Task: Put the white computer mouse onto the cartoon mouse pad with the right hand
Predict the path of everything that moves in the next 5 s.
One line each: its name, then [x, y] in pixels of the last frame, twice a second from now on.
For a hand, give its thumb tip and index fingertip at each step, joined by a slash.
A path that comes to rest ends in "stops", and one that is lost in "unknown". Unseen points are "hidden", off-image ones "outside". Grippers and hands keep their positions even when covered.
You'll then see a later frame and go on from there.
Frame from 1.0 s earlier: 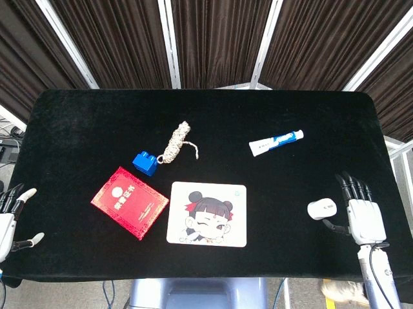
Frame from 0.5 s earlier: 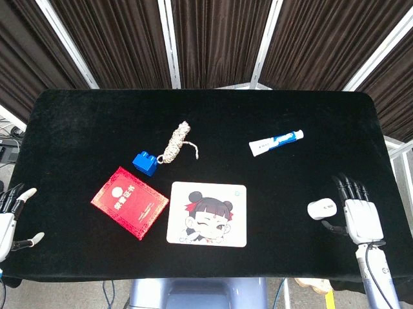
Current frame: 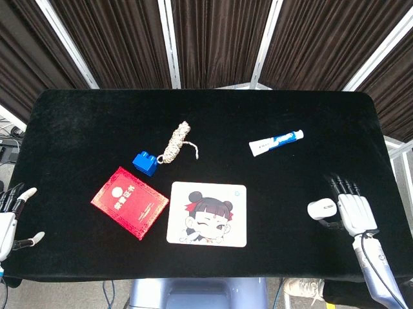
white computer mouse: [322, 209] [322, 209] [322, 209] [322, 209] [322, 209] [322, 209] [322, 211] [318, 201] [288, 187] [240, 196] [214, 213]
right robot hand: [319, 220]/[330, 179] [322, 215]/[324, 172] [317, 220]/[316, 181] [317, 221]/[315, 189] [320, 221]/[317, 192] [320, 221]/[317, 194] [319, 222]/[319, 201] [316, 212]/[314, 190] [288, 199]/[282, 178] [245, 207]/[232, 186] [222, 220]/[203, 201]

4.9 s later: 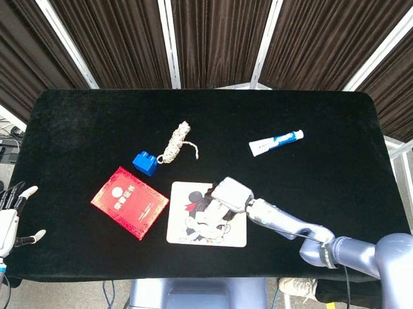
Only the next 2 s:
white computer mouse: [216, 211] [206, 220] stops
right robot hand: [223, 218]/[205, 199] [216, 226]/[196, 210] [214, 227]/[193, 214] [217, 221]/[193, 204] [242, 205]/[221, 178]

